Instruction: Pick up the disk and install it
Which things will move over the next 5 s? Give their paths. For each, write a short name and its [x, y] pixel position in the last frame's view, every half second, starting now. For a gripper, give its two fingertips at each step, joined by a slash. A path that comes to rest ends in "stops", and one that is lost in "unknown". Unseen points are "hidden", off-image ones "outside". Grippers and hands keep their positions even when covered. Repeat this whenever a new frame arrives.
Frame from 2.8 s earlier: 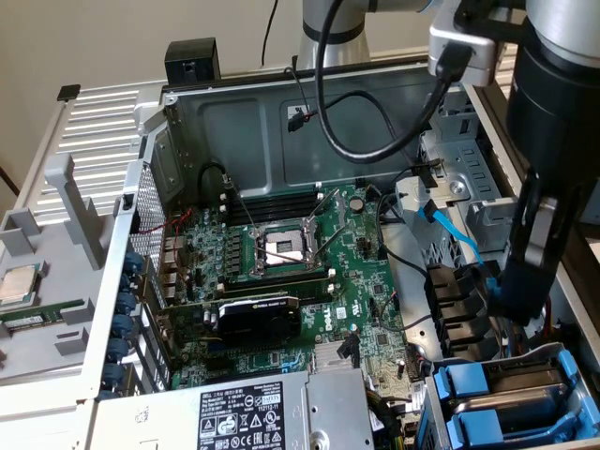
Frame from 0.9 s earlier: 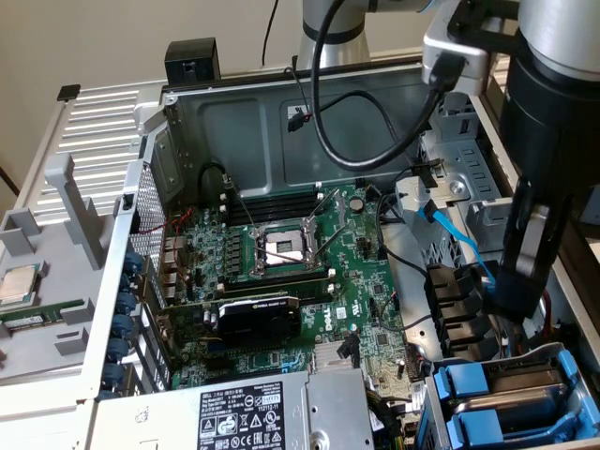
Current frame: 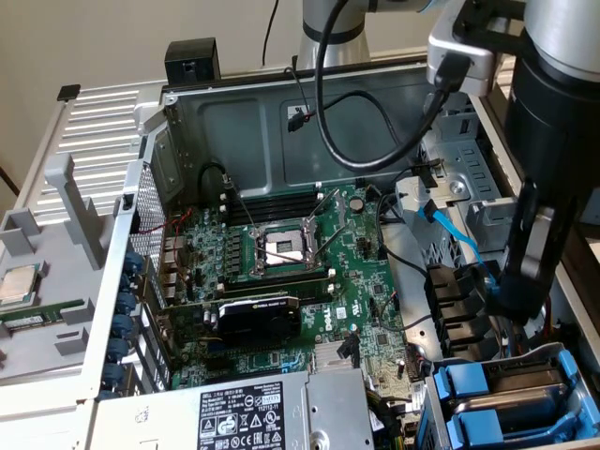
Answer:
red, yellow and black power cable: [541, 302] [540, 301] [539, 300] [538, 299] [537, 297] [536, 295] [535, 293] [536, 290] [537, 288] stops
black robot gripper: [512, 323]/[510, 313] [510, 320]/[508, 311] [509, 318]/[507, 309] [507, 315]/[505, 307] [505, 313]/[504, 305] [503, 312]/[501, 303] [502, 310]/[500, 301] [503, 305]/[502, 297] [505, 301]/[504, 293] [507, 298]/[506, 289] [508, 298]/[507, 290]

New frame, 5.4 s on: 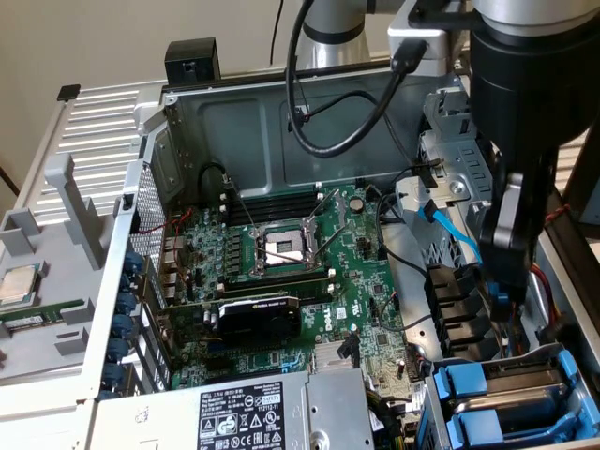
black robot gripper: [510, 299]/[509, 291] [514, 302]/[513, 293] [516, 305]/[516, 295] [516, 309]/[516, 296] [516, 313]/[516, 298] [514, 315]/[517, 296] [513, 316]/[517, 294] [511, 317]/[516, 293] stops

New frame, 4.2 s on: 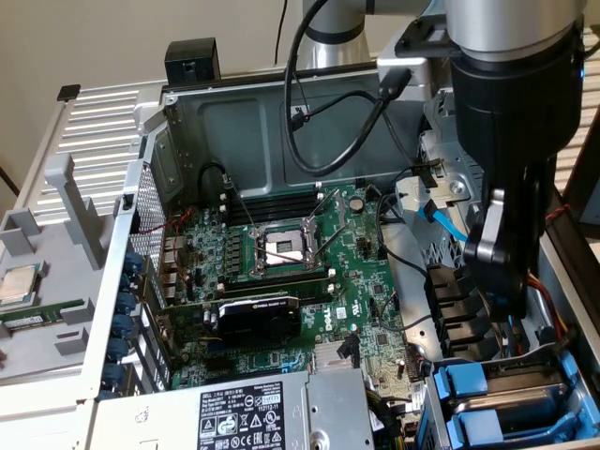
black robot gripper: [508, 318]/[516, 292] [508, 319]/[516, 290] [507, 320]/[516, 288] [507, 321]/[516, 287] [506, 322]/[517, 286] [508, 315]/[519, 280] [513, 301]/[523, 267] [525, 278]/[534, 245] [533, 265]/[541, 233] [538, 259]/[546, 226] [544, 253]/[550, 220]

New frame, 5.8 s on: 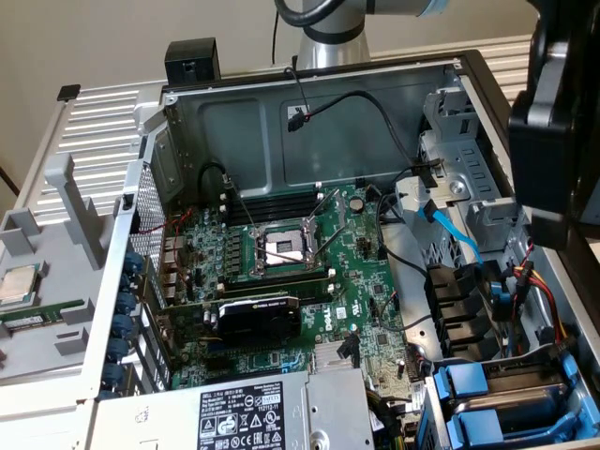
black robot gripper: [549, 247]/[555, 214] [549, 247]/[555, 214] [550, 246]/[555, 213] [551, 244]/[554, 211] [553, 240]/[553, 207] [556, 236]/[552, 203] [558, 233]/[551, 200] [557, 243]/[549, 204] [556, 253]/[547, 208] [555, 263]/[545, 212] [554, 274]/[542, 216]

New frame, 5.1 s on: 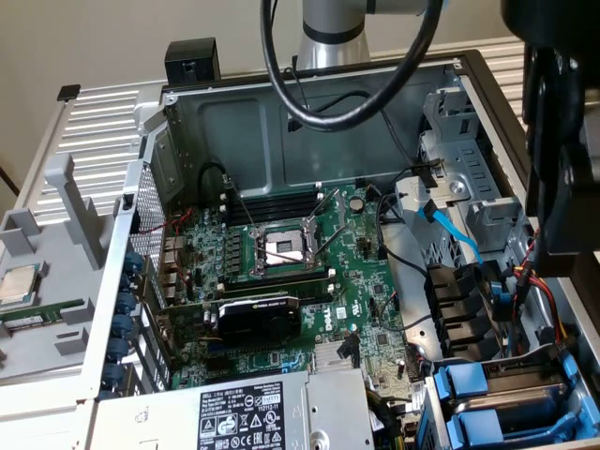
black robot gripper: [554, 276]/[542, 217] [545, 277]/[533, 218] [537, 277]/[524, 219] [540, 275]/[526, 218] [545, 274]/[529, 217] [550, 272]/[534, 214] [554, 271]/[537, 212] [556, 269]/[538, 211] [561, 278]/[541, 217] [569, 297]/[547, 231] [576, 313]/[553, 244]

